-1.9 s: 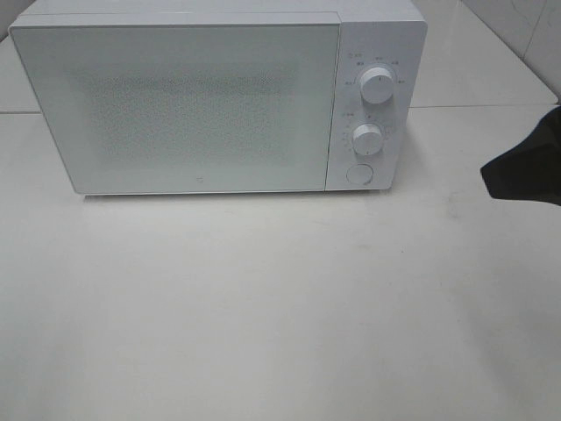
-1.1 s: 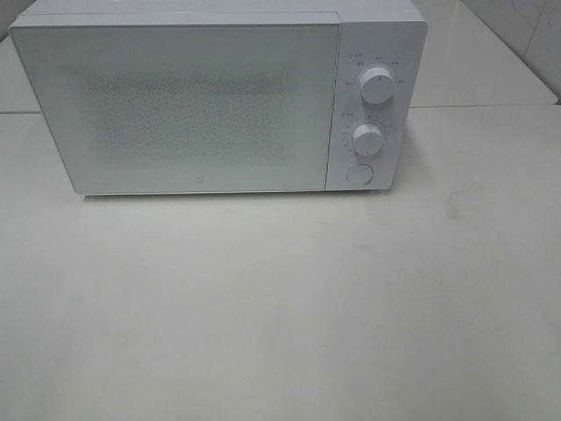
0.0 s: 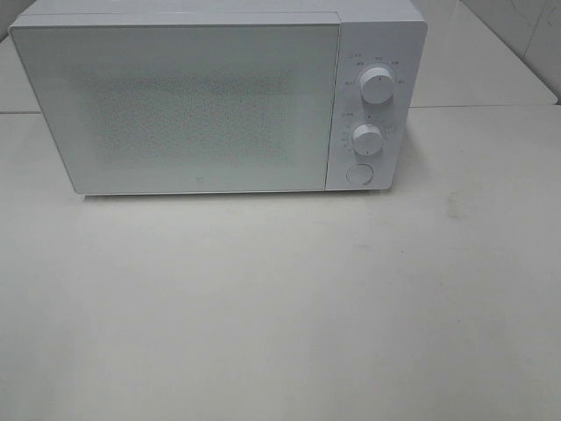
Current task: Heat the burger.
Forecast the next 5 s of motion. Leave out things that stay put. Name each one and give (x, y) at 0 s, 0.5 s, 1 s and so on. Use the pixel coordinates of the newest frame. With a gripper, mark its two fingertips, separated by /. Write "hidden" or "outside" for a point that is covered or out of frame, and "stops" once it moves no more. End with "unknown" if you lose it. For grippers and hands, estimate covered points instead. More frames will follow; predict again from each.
black robot gripper: outside outside outside outside outside (541, 58)/(547, 55) (521, 113)/(528, 111) (463, 157)/(471, 155) (400, 190)/(406, 188) (378, 196)/(385, 196) (394, 187)/(401, 189)

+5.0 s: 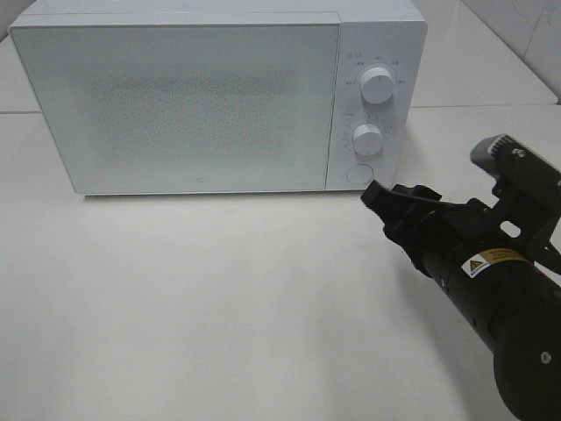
white microwave door: (187, 107) (187, 107) (187, 107) (187, 107) (187, 107) (187, 107) (187, 107) (187, 107) (168, 148) (141, 177) (128, 187)
black robot gripper: (394, 187)/(401, 189) (402, 204)/(404, 211) (381, 192)/(382, 199) (361, 182)/(362, 189) (355, 175)/(356, 181) (355, 171)/(356, 177) (356, 172)/(357, 178) (358, 170)/(358, 176) (357, 169)/(357, 176) (357, 170)/(357, 176) (359, 175)/(360, 181)

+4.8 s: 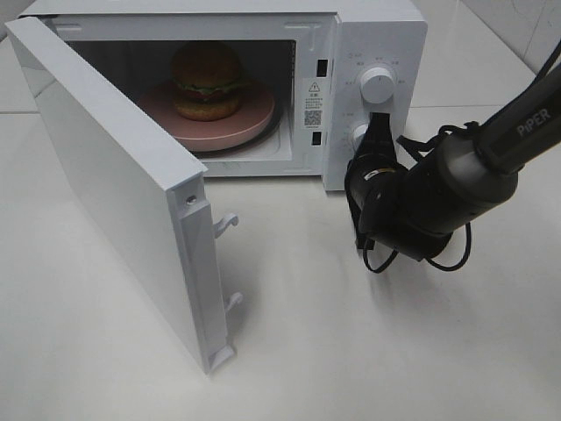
black robot gripper: (357, 172)/(358, 178) (363, 179)/(364, 186) (371, 186)/(373, 193) (364, 208)/(366, 212) (381, 214)/(384, 218) (399, 220)/(402, 224) (406, 226)/(410, 229) (399, 231)/(403, 234) (392, 236)/(395, 239) (368, 225)/(371, 229) (328, 185)/(331, 189)

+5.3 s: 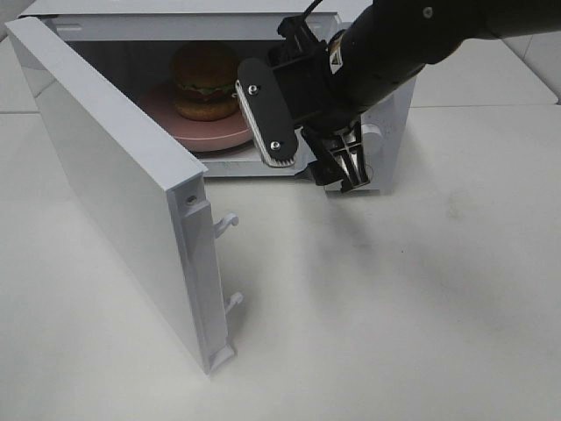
pink plate: (206, 115) (206, 115) (206, 115) (206, 115) (206, 115) (206, 115) (211, 110) (218, 107) (214, 117) (203, 115) (207, 121)
burger with lettuce and tomato: (208, 82) (208, 82) (208, 82) (208, 82) (208, 82) (208, 82) (212, 78) (220, 77) (222, 84) (208, 81) (212, 86)
black robot gripper: (295, 173)/(297, 177) (268, 165)/(270, 170) (247, 159)/(248, 166) (232, 152)/(233, 163) (223, 143)/(223, 161) (221, 139)/(222, 157) (223, 135)/(225, 147) (228, 133)/(229, 141) (228, 143)/(228, 151) (234, 141)/(234, 149) (245, 149)/(245, 157)

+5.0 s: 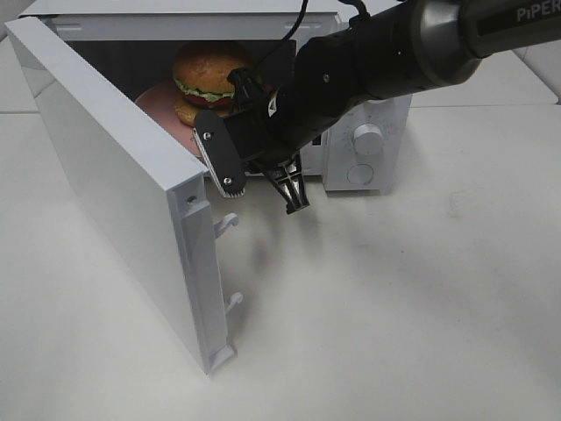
pink plate: (208, 122) (220, 140) (243, 159) (268, 172) (297, 185) (336, 203) (394, 224) (487, 229) (547, 216) hidden hidden
burger with lettuce and tomato: (213, 86) (217, 102) (238, 114) (268, 123) (301, 131) (341, 143) (391, 160) (484, 166) (546, 161) hidden hidden
black robot gripper: (246, 150)/(246, 158) (263, 169)/(263, 177) (290, 191)/(291, 200) (316, 212)/(317, 221) (343, 235)/(347, 247) (382, 263)/(391, 280) (438, 293)/(447, 313) (515, 300)/(522, 322) outside outside outside

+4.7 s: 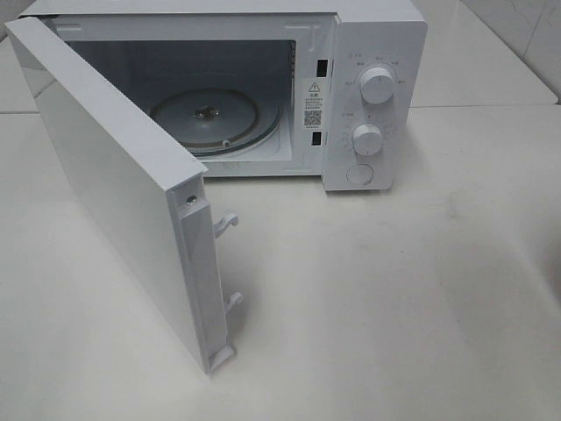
black robot gripper: outside outside outside (556, 320)/(558, 332) (554, 319)/(556, 332) (551, 317)/(552, 334) (540, 311)/(543, 331) (515, 282)/(522, 309) outside outside outside

